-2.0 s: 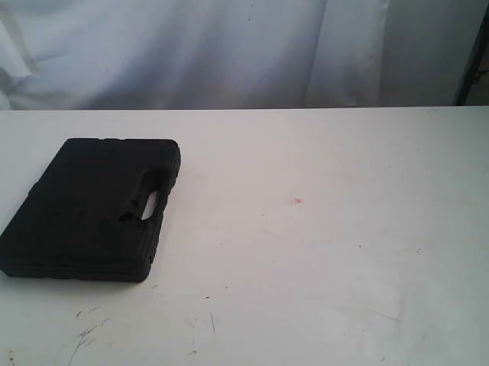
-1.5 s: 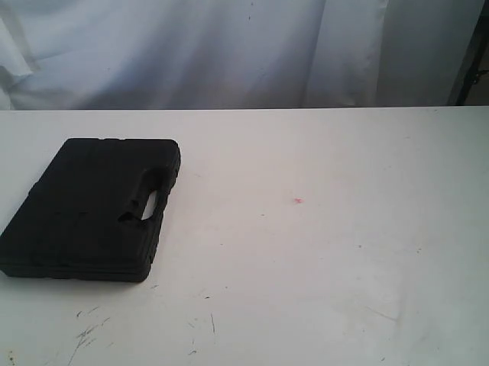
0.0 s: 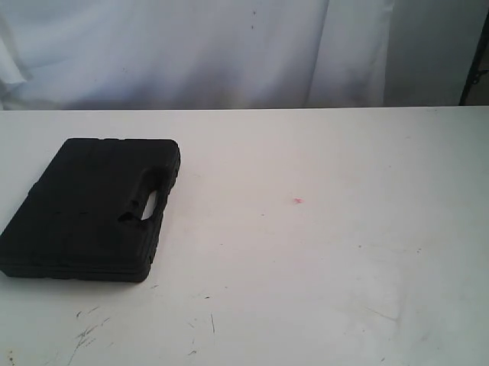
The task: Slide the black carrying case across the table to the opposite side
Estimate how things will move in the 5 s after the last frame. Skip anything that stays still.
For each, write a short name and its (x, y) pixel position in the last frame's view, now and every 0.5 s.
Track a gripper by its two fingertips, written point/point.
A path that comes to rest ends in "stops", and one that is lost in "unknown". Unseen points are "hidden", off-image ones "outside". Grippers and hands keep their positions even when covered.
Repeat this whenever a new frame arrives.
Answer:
black carrying case: (93, 210) (93, 210) (93, 210) (93, 210) (93, 210) (93, 210) (93, 210) (97, 211) (118, 214) (142, 217) (151, 217)
robot's left gripper: outside outside (49, 110)/(49, 110) (113, 154)/(113, 154) (141, 180)/(149, 180) (143, 177)/(173, 176) (151, 203)/(179, 203) (163, 213)/(172, 213) (188, 216)/(198, 216) (216, 219)/(225, 218) (223, 218)/(232, 216)

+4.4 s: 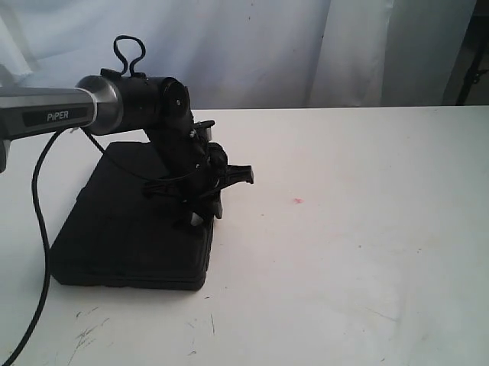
black carrying case: (140, 217) (149, 217) (163, 216) (189, 213) (209, 208) (213, 205) (216, 202) stops
robot's left gripper: (212, 217)/(221, 216) (220, 220)/(229, 219) (238, 216)/(247, 214) (263, 215)/(272, 213) (279, 204)/(288, 202) (280, 200)/(293, 197) (275, 200)/(309, 190) (278, 152)/(313, 143) (255, 138)/(255, 138) (213, 108)/(213, 108) (124, 101)/(124, 101)

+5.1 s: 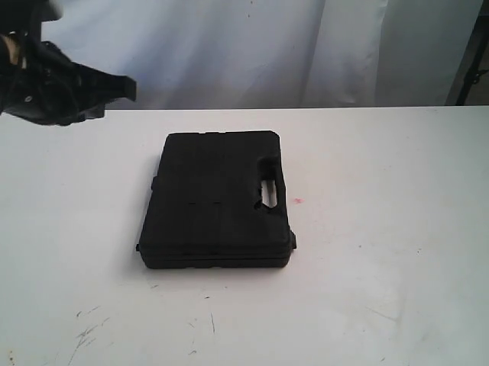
robot's left gripper: (101, 112)/(101, 112) (16, 143)/(16, 143) outside outside outside outside outside outside outside outside outside

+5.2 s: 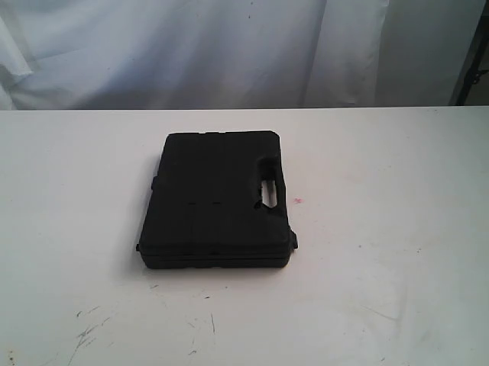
robot's right gripper: outside outside outside outside outside outside (416, 145)/(416, 145) (388, 156)/(388, 156) (355, 184)/(355, 184) (307, 171)/(307, 171) (292, 169)/(300, 169)

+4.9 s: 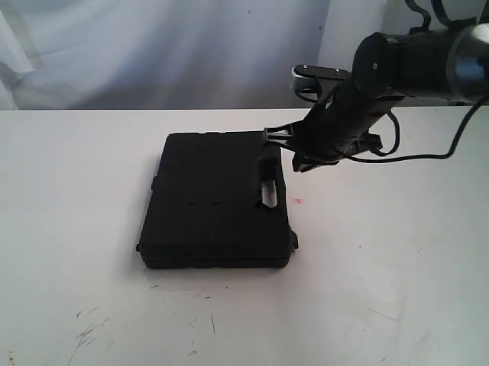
black carrying case: (217, 201) (217, 201) (217, 201) (217, 201) (227, 202) (258, 207) (295, 209) (343, 205) (370, 202) (386, 201) (384, 201)
robot's right gripper: (297, 168)/(299, 168) (268, 180)/(292, 180) (271, 186)/(295, 186) (273, 197)/(291, 198) (284, 201)/(293, 201) (311, 203)/(321, 202) (348, 208)/(358, 208) (397, 204)/(408, 204) (418, 199)/(428, 198) (435, 198)/(445, 198) (431, 198)/(441, 198)

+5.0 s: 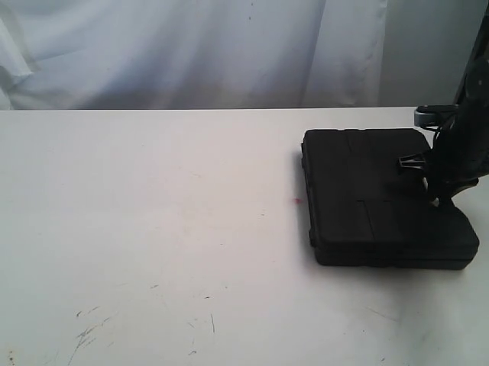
black carrying case: (384, 201) (377, 201) stops
robot's right gripper: (431, 198)/(441, 198) (421, 198)/(431, 198) (412, 194)/(436, 194) (425, 152)/(451, 155) (433, 41)/(433, 41) outside outside outside outside outside outside

